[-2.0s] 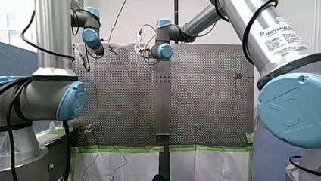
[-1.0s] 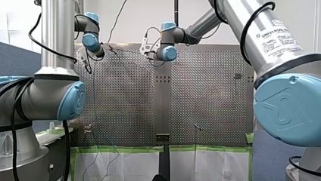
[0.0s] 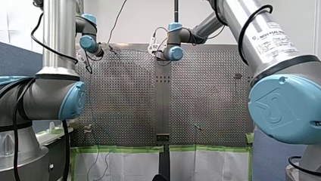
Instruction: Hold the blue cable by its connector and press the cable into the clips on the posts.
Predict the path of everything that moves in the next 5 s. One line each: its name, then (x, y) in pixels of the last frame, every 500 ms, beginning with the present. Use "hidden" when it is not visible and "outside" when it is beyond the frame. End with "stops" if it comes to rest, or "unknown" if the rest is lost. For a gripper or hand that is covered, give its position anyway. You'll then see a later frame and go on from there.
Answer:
blue cable: (100, 113) (100, 113) (101, 114) (102, 114) (103, 115) (106, 115) (109, 115) stops
robot's left gripper: (100, 53) (101, 53) (102, 57) (102, 58) (101, 56) (103, 56) (104, 55) (105, 50) (108, 48) (108, 48) (111, 46)

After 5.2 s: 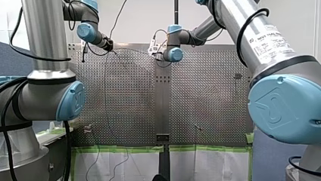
robot's left gripper: (111, 46) (111, 46) (108, 47) (108, 47) (114, 45) (121, 44) (122, 50) stops

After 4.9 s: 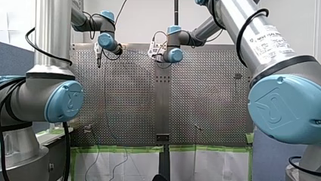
blue cable: (109, 114) (107, 116) (108, 119) (109, 123) (111, 127) (115, 125) (119, 123) (125, 122) (128, 122) (132, 121) (136, 119)
robot's left gripper: (120, 50) (122, 55) (127, 64) (130, 71) (133, 85) (138, 98) (142, 109) (149, 118) (153, 126) (161, 132) (171, 133)
robot's right gripper: (156, 58) (157, 65) (159, 75) (161, 85) (164, 105) (168, 112) (171, 117) (177, 126) (184, 131) (191, 134) (198, 135)

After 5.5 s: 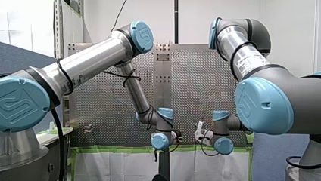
blue cable: (139, 118) (143, 116) (147, 116) (150, 115) (153, 114) (154, 113) stops
robot's left gripper: (179, 135) (181, 134) (185, 136) (188, 138) (190, 133) (193, 138) (194, 128) (191, 130) (192, 130) (191, 129) (190, 128)
robot's right gripper: (208, 135) (220, 134) (225, 134) (234, 135) (232, 133) (232, 132) (230, 133) stops

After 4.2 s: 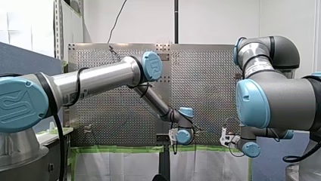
robot's left gripper: (191, 130) (191, 127) (190, 130) (188, 133) (188, 130) (187, 129) (186, 126) (182, 127) (185, 129) (190, 130) (193, 132)
robot's right gripper: (230, 137) (230, 136) (229, 136) (229, 134) (229, 133) (230, 131) (231, 129) (232, 132) (232, 132) (231, 133) (231, 134)

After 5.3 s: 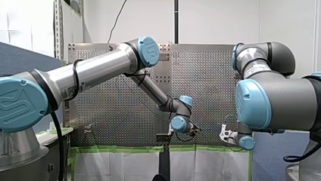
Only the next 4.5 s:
robot's left gripper: (195, 131) (196, 128) (196, 130) (196, 130) (195, 128) (191, 119) (183, 117) (175, 115) (169, 110) (163, 106)

